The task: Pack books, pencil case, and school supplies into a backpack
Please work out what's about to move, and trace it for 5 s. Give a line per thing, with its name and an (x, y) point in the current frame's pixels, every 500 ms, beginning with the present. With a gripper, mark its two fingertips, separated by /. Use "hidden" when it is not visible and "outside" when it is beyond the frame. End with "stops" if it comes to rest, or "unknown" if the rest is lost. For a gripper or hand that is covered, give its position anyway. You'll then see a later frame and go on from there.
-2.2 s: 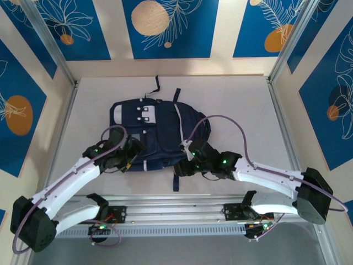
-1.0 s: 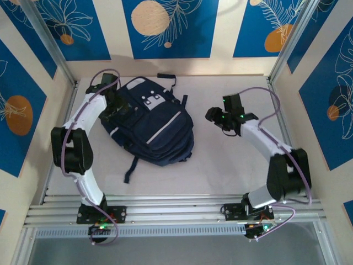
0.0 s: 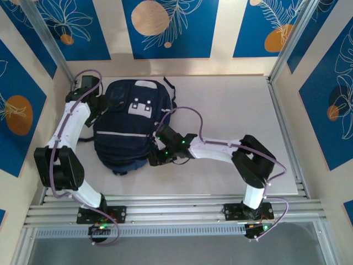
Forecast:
navy blue backpack: (131, 125) (131, 124) (133, 124) (142, 125) (157, 126) (164, 126) (164, 126) (165, 121) (165, 117) (166, 115) (167, 114)
robot's left gripper: (92, 120)/(106, 106) (95, 133)/(112, 122) (97, 149)/(114, 138) (109, 149)/(127, 141) (134, 113)/(151, 109) (118, 132)/(137, 128) (111, 138)/(130, 135) (114, 140)/(132, 138) (132, 149)/(147, 150) (152, 152)/(165, 155) (161, 149)/(173, 154)
robot's right gripper: (153, 156)/(159, 155) (180, 114)/(191, 120) (168, 103)/(172, 108) (192, 115)/(192, 115) (202, 134)/(204, 137) (188, 132)/(195, 133) (154, 129)/(160, 129) (143, 136)/(143, 136) (148, 119)/(148, 119) (150, 105)/(150, 105) (151, 105)/(151, 105)

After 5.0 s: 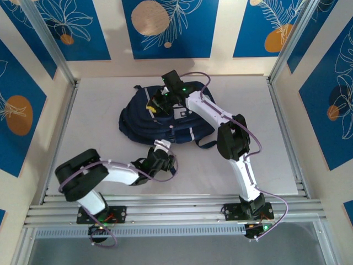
navy blue backpack: (167, 114) (168, 114) (169, 113) (170, 113) (170, 113) (170, 113) (171, 113) (175, 113) (183, 114) (186, 115) (187, 116)
robot's left gripper: (161, 149)/(173, 154) (166, 144)/(171, 146) (168, 146)/(168, 146) (168, 148)/(168, 148) (169, 149)/(169, 149) (170, 149)/(170, 149) (170, 149)/(170, 149) (167, 148)/(167, 148) (163, 150)/(163, 150) (163, 152)/(163, 152) (170, 156)/(170, 156)
robot's right gripper: (151, 105)/(151, 105) (151, 110)/(151, 110) (154, 107)/(154, 107) (168, 99)/(177, 106) (191, 122)/(198, 131) (187, 130)/(192, 140) (192, 135)/(193, 135) (201, 134)/(201, 134) (216, 130)/(216, 130) (214, 123)/(220, 131) (195, 144)/(200, 151)

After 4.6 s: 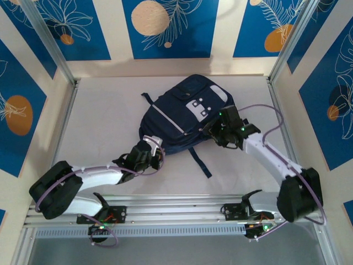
navy blue backpack: (186, 115) (187, 117) (187, 117) (187, 118) (187, 118) (190, 118) (196, 119) (200, 120) stops
robot's left gripper: (164, 152)/(164, 152) (171, 157)/(171, 157) (175, 159)/(175, 159) (176, 160)/(176, 160) (175, 160)/(175, 160) (170, 156)/(170, 156) (163, 154)/(163, 154) (169, 155)/(172, 157) (177, 158)/(183, 163) (179, 154)/(185, 158) (181, 152)/(188, 157)
robot's right gripper: (211, 127)/(217, 134) (193, 145)/(198, 151) (187, 145)/(192, 150) (184, 141)/(188, 149) (182, 148)/(183, 150) (189, 148)/(189, 148) (209, 147)/(209, 147) (219, 145)/(219, 146) stops

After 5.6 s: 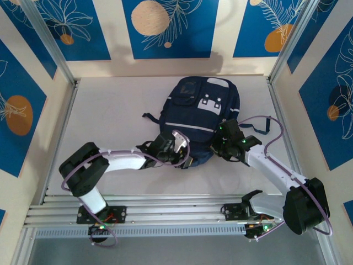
navy blue backpack: (199, 120) (197, 120) (197, 120) (197, 120) (197, 120) (197, 120) (199, 120) (200, 119) (191, 120) (179, 121) (170, 120)
robot's left gripper: (185, 153)/(192, 159) (185, 151)/(185, 151) (180, 148)/(180, 148) (182, 152)/(182, 152) (182, 153)/(183, 154) (182, 154)/(182, 154) (177, 153)/(177, 153) (176, 152)/(176, 152) (175, 155)/(175, 155) (179, 159)/(179, 159) (183, 160)/(183, 160)
robot's right gripper: (216, 145)/(216, 146) (212, 145)/(212, 145) (213, 144)/(213, 144) (214, 144)/(214, 144) (214, 144)/(215, 145) (215, 145)/(215, 145) (218, 144)/(218, 144) (227, 132)/(234, 140) (239, 116)/(250, 129) (219, 103)/(231, 112) (210, 107)/(220, 115)

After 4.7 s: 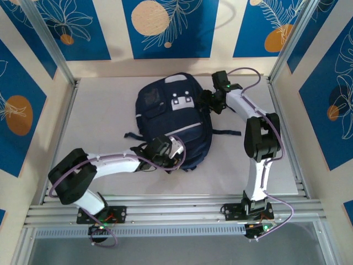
robot's left gripper: (180, 163)/(180, 163) (183, 160)/(183, 160) (183, 159)/(183, 159) (182, 159)/(182, 159) (177, 158)/(177, 158) (170, 157)/(170, 157) (163, 158)/(163, 158) (162, 159)/(162, 159) (162, 158)/(162, 158) (163, 156)/(163, 156) (160, 151)/(160, 151)
robot's right gripper: (204, 100)/(216, 107) (206, 127)/(215, 135) (194, 145)/(200, 153) (193, 146)/(194, 148) (196, 144)/(197, 145) (203, 142)/(203, 142) (210, 136)/(214, 143) (190, 142)/(197, 152) (188, 146)/(193, 152) (197, 146)/(197, 146) (206, 143)/(206, 143)

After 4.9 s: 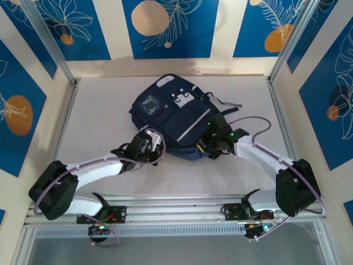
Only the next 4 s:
navy blue backpack: (176, 118) (177, 118) (177, 118) (177, 119) (169, 124) (165, 127) stops
robot's left gripper: (162, 152)/(162, 152) (157, 148)/(157, 148) (156, 148)/(156, 148) (149, 143)/(159, 144) (132, 135)/(149, 137) (124, 134)/(143, 136) (97, 123)/(119, 122) (93, 137)/(112, 133) (104, 128)/(123, 128)
robot's right gripper: (204, 143)/(204, 143) (209, 142)/(209, 142) (209, 142)/(209, 142) (207, 144)/(207, 144) (170, 156)/(175, 158) (154, 144)/(171, 148) (223, 109)/(243, 115) (237, 130)/(256, 136) (239, 125)/(256, 131)

